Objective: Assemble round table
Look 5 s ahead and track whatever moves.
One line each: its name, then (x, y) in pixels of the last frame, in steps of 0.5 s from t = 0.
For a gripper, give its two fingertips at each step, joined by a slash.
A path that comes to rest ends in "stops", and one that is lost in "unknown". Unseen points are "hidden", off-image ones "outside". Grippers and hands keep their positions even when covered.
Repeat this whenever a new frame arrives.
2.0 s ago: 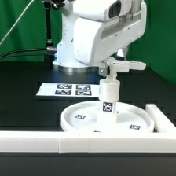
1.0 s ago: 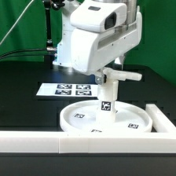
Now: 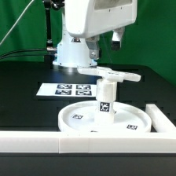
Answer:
gripper: (97, 59)/(113, 51) (98, 62)/(112, 56) (99, 64)/(111, 60) (106, 64)/(124, 61) (105, 65)/(124, 63) (101, 71)/(119, 69) (99, 76)/(116, 72) (102, 77)/(114, 75) (98, 78)/(114, 75) (98, 79)/(118, 76) (100, 79)/(122, 77)

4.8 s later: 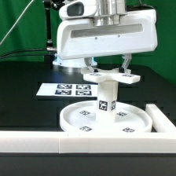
gripper: (98, 79)/(119, 76) (100, 79)/(121, 78) (103, 79)/(117, 79) (107, 78)/(113, 80) (108, 78)/(114, 80) (109, 67)/(117, 67) (107, 66)/(130, 65) (104, 67)/(135, 64) (106, 66)/(137, 62) (108, 68)/(131, 63) (113, 69)/(123, 65)

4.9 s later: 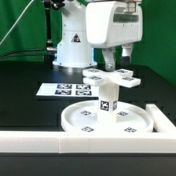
gripper: (113, 69)/(124, 65) (115, 70)/(116, 65) (115, 73)/(108, 69) (113, 78)/(110, 72) (111, 80)/(109, 74) (109, 80)/(108, 75) (105, 80)/(111, 76) (100, 79)/(118, 76) (99, 78)/(119, 77) (98, 77)/(119, 77) (101, 77)/(118, 78)

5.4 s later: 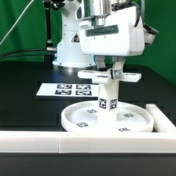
gripper: (104, 76)/(115, 78) (107, 76)/(112, 78) (108, 75)/(114, 79) (108, 64)/(121, 65) (103, 63)/(131, 63) (107, 63)/(139, 62) (108, 65)/(136, 63) (106, 66)/(129, 63) (114, 69)/(121, 65) (116, 71)/(114, 66) (115, 75)/(110, 69)

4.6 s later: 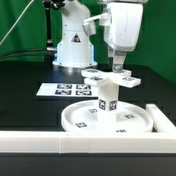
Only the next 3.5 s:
gripper: (117, 71)/(113, 66) (114, 76)/(110, 69) (112, 80)/(108, 73) (111, 81)/(108, 76) (108, 81)/(110, 76) (102, 80)/(117, 77) (101, 79)/(118, 78) (101, 61)/(128, 60)

